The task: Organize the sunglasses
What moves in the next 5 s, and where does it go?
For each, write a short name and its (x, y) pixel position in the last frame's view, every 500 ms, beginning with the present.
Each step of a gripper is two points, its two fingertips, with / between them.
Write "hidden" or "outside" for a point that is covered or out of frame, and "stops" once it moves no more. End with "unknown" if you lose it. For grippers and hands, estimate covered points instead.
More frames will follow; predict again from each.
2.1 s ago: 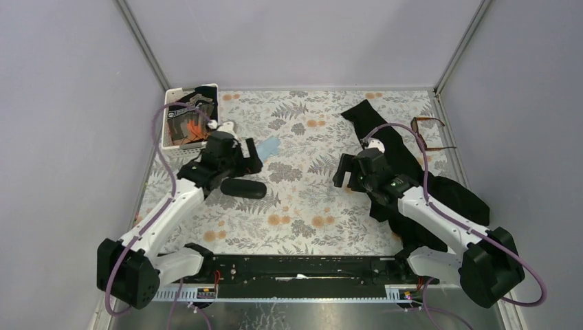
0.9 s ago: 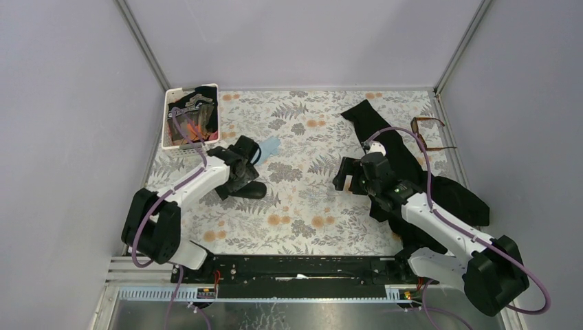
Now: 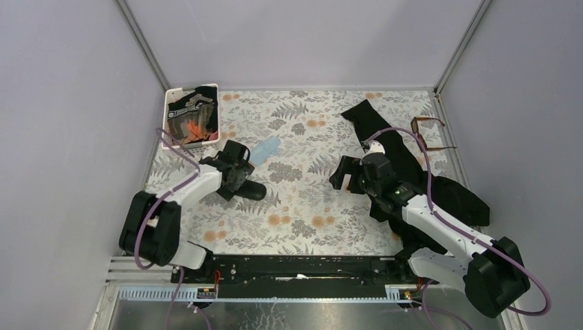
black glasses case with tan lining: (244, 188) (248, 187) (276, 182) (295, 169) (298, 165) (298, 161) (297, 162) (298, 165) (300, 171) (303, 178) (303, 181)
robot's left gripper: (233, 192)/(248, 174) (238, 192)/(249, 179) (271, 184)/(283, 176) (298, 167)/(303, 161) (303, 161)/(304, 154) (303, 158)/(303, 151) (303, 161)/(302, 154) (302, 159)/(301, 152) (288, 155)/(294, 146) (281, 168)/(290, 162) (293, 174)/(298, 171)
robot's right gripper: (330, 179)/(352, 182) (329, 179)/(351, 181) (327, 186)/(348, 188) (314, 168)/(318, 174) (310, 169)/(307, 173) (300, 166)/(297, 172) (298, 163)/(294, 169) (297, 161)/(294, 168) (300, 173)/(298, 179) (303, 181)/(305, 182) (301, 186)/(305, 188)

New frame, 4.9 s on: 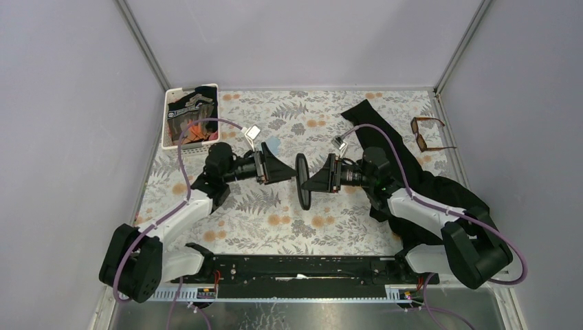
black glasses case with tan lining: (303, 181) (301, 181) (301, 183) (302, 183) (301, 175) (300, 175) (300, 174) (300, 170) (299, 166) (298, 167) (298, 175)
robot's left gripper: (292, 175)/(298, 171) (298, 173)/(302, 170) (299, 174)/(303, 171) (301, 174)/(303, 170) (300, 167)/(300, 161) (299, 166)/(300, 160) (296, 166)/(297, 161) (291, 166)/(291, 162) (288, 167)/(289, 166) (287, 171)/(287, 171) (285, 164)/(285, 164)
robot's right gripper: (302, 186)/(305, 187) (300, 185)/(302, 187) (300, 186)/(302, 189) (302, 186)/(305, 188) (303, 178)/(301, 185) (298, 177)/(296, 184) (299, 175)/(296, 182) (302, 167)/(298, 177) (307, 158)/(302, 170) (308, 158)/(303, 167) (307, 164)/(315, 174)

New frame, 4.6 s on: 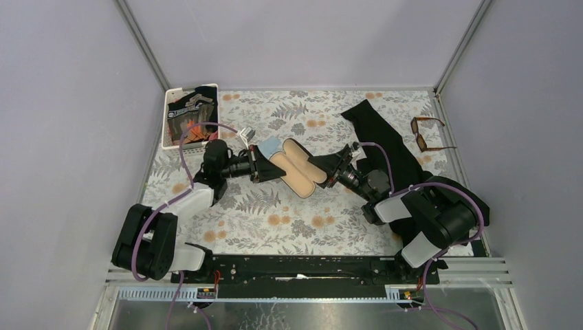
black glasses case with tan lining: (298, 168) (297, 178) (297, 188) (288, 187) stops
robot's left gripper: (287, 171)/(287, 171) (283, 163)/(283, 163) (285, 176)/(285, 176) (275, 183)/(275, 183) (272, 181)/(274, 181) (264, 179)/(284, 181) (259, 160)/(281, 161) (246, 160)/(269, 158) (246, 163)/(260, 160) (252, 161)/(257, 159) (264, 156)/(264, 156)
robot's right gripper: (307, 159)/(303, 168) (313, 164)/(326, 173) (348, 171)/(372, 178) (350, 171)/(375, 178) (347, 173)/(371, 180) (347, 175)/(371, 181) (346, 175)/(369, 181) stops

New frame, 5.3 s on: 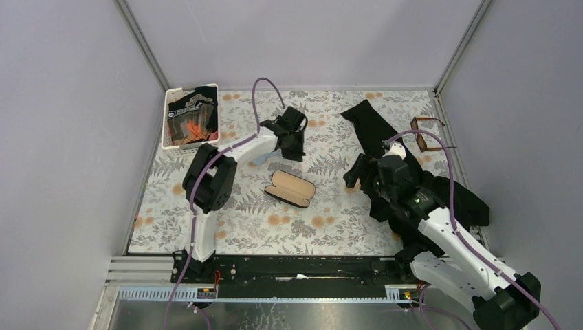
black glasses case with tan lining: (290, 189) (290, 189) (290, 189) (292, 188) (275, 188) (246, 185) stops
light blue cleaning cloth: (268, 152) hidden (266, 150) (266, 150) (265, 150) (264, 150) (264, 151) (262, 153) (261, 153) (295, 168) (318, 187)
robot's left gripper: (298, 158)/(298, 158) (271, 165)/(286, 163) (260, 196)/(280, 187) (274, 196)/(280, 193) (253, 184)/(253, 184) (221, 191)/(228, 186) (231, 144)/(250, 136) (257, 149)/(270, 147) (258, 149)/(260, 149) (289, 163)/(289, 163) (309, 179)/(320, 180)

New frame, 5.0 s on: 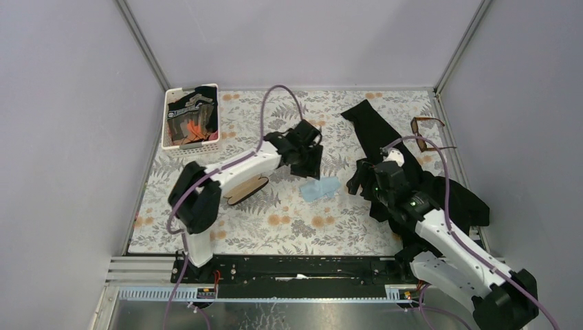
light blue cleaning cloth: (320, 189) (320, 189) (320, 189) (320, 189) (323, 193) (327, 198) stops
robot's left gripper: (307, 176)/(318, 177) (288, 195)/(297, 195) (292, 194)/(301, 193) (294, 194)/(300, 193) (300, 200)/(305, 199) (309, 195)/(312, 195) (306, 193)/(309, 193) (305, 192)/(308, 192) (306, 195)/(306, 195) (307, 196)/(307, 196) (312, 192)/(312, 191)
robot's right gripper: (348, 183)/(369, 188) (340, 188)/(350, 190) (333, 180)/(337, 181) (337, 185)/(337, 185) (343, 198)/(343, 198) stops

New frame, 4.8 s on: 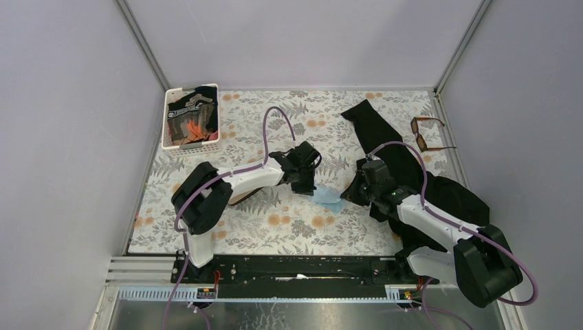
light blue cleaning cloth: (327, 198) (327, 198) (327, 198) (327, 198) (326, 195) (317, 156) (319, 171) (322, 185) stops
robot's left gripper: (312, 193)/(312, 193) (306, 195)/(314, 195) (307, 195)/(313, 195) (311, 195)/(311, 195) (311, 191)/(311, 191) (302, 134)/(302, 134) (278, 194)/(290, 191) (288, 182)/(301, 180) (295, 178)/(304, 176) (303, 174)/(303, 174) (307, 165)/(307, 165)
robot's right gripper: (342, 195)/(342, 195) (342, 195)/(342, 195) (342, 195)/(342, 195) (342, 196)/(342, 196) (342, 195)/(342, 195) (330, 136)/(330, 136) (333, 191)/(345, 196) (339, 184)/(346, 186) (335, 181)/(338, 182) (342, 192)/(346, 193) (341, 190)/(344, 191)

